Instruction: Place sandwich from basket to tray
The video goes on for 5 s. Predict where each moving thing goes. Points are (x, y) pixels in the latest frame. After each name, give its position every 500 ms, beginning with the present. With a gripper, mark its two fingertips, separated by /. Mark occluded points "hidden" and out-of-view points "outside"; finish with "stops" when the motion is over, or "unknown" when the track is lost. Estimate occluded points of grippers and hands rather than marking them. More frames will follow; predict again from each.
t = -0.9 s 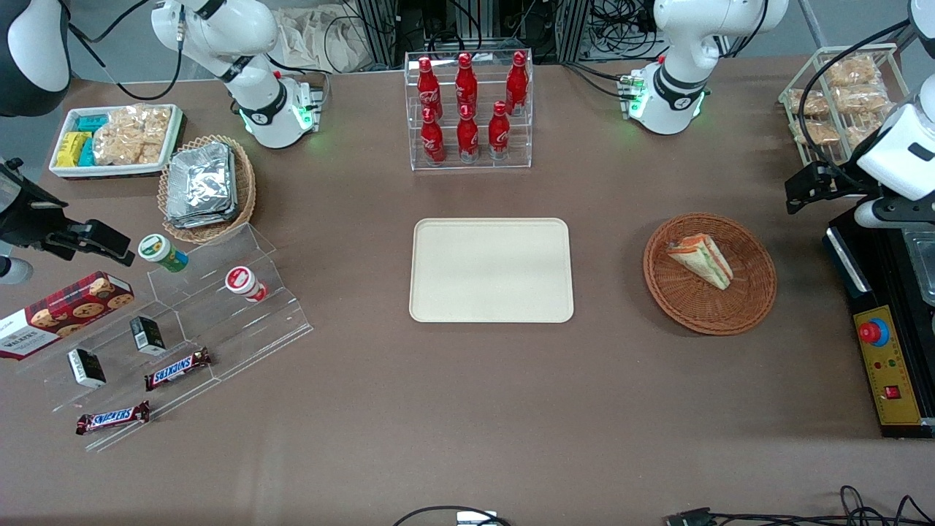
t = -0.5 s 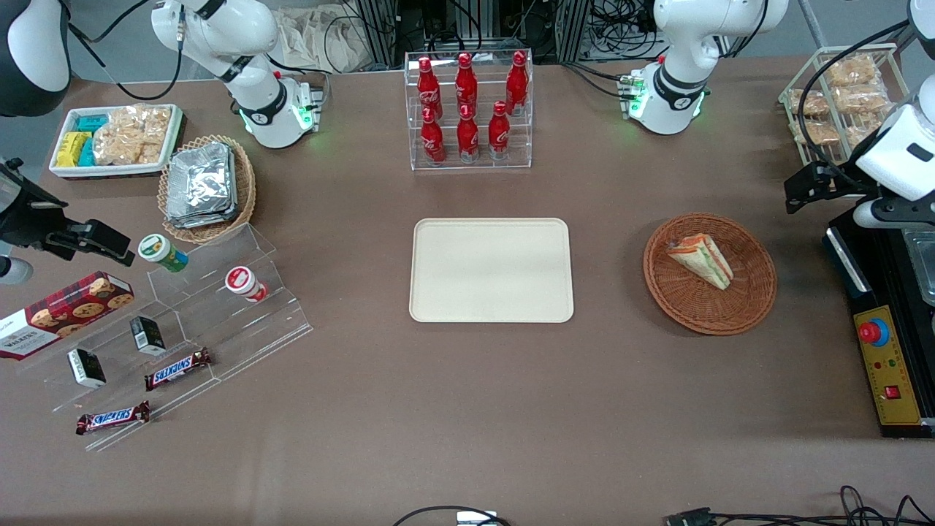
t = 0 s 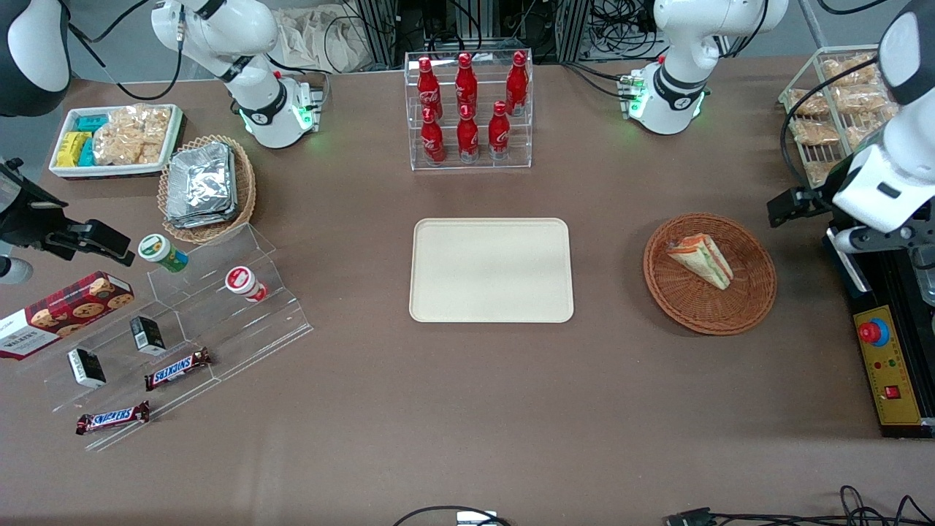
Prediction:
triangular sandwich: (701, 260) (701, 260) (701, 260) (701, 260) (701, 260) (701, 260) (698, 258) (714, 240) (680, 244) (627, 256) (570, 273)
gripper: (773, 223)/(831, 217) (736, 242)/(777, 225) (718, 252)/(749, 229) (700, 262)/(726, 238) (693, 266)/(717, 241) (685, 265)/(701, 248) (684, 252)/(695, 244) (712, 219)/(722, 218) (677, 221)/(686, 222) (620, 233)/(629, 234) (559, 251)/(568, 251)

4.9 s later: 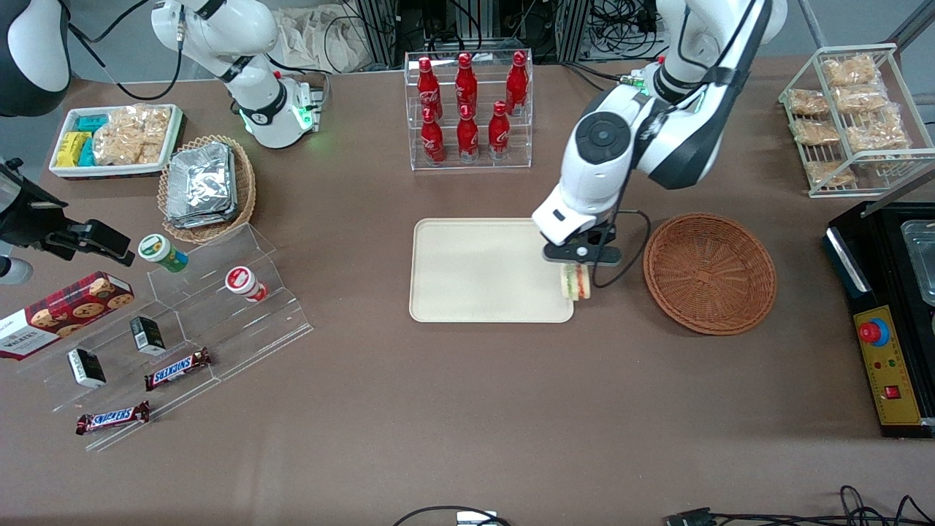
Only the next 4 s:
triangular sandwich: (576, 273) (530, 268) (533, 264) stops
gripper: (566, 249)/(576, 250) (525, 248)/(533, 249) (531, 251)/(538, 252) (533, 249)/(543, 251) (523, 248)/(552, 252) (523, 251)/(562, 255) (571, 271)/(616, 268) (638, 278)/(687, 270) (718, 264)/(772, 260)

